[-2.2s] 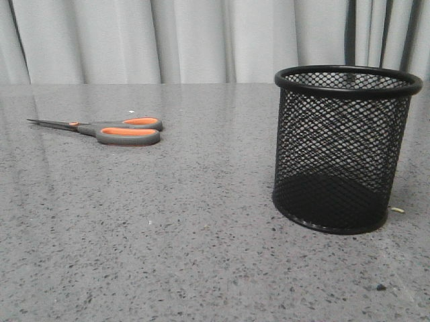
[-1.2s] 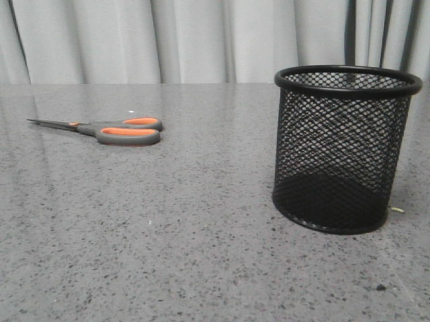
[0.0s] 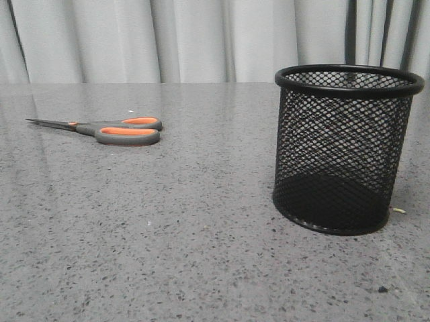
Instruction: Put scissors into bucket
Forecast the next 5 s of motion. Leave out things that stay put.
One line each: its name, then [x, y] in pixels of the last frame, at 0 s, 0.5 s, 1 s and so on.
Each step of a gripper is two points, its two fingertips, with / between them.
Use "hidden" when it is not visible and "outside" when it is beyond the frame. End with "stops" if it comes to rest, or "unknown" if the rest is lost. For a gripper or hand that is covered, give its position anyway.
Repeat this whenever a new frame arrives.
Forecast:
grey and orange scissors: [105, 130] [105, 130] [105, 130] [105, 130] [105, 130] [105, 130] [105, 130] [105, 130] [105, 130] [104, 127] [98, 112]
robot's left gripper: outside outside outside outside [17, 33]/[17, 33] [73, 95]/[53, 109] [85, 116]/[66, 131] [88, 119]/[69, 133] [89, 121]/[72, 134] [84, 125]/[76, 131] [83, 122]/[75, 128]

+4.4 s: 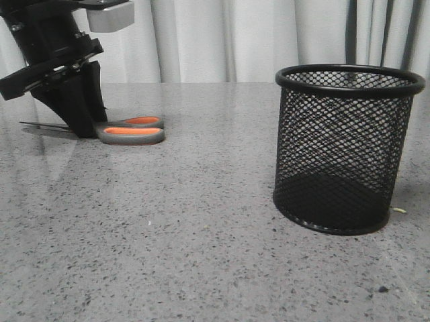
grey and orange scissors: [105, 130] [99, 115] [95, 105] hidden hidden hidden hidden hidden hidden hidden [376, 24]
robot's left gripper: [84, 125]/[75, 131] [84, 125]/[76, 131] [54, 54]/[45, 61] outside outside stops

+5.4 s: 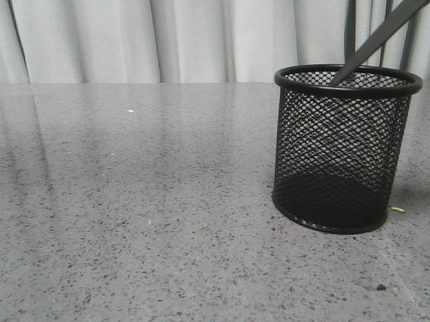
grey and orange scissors: [383, 35] [386, 62] [382, 74] [382, 81] [380, 101] stops

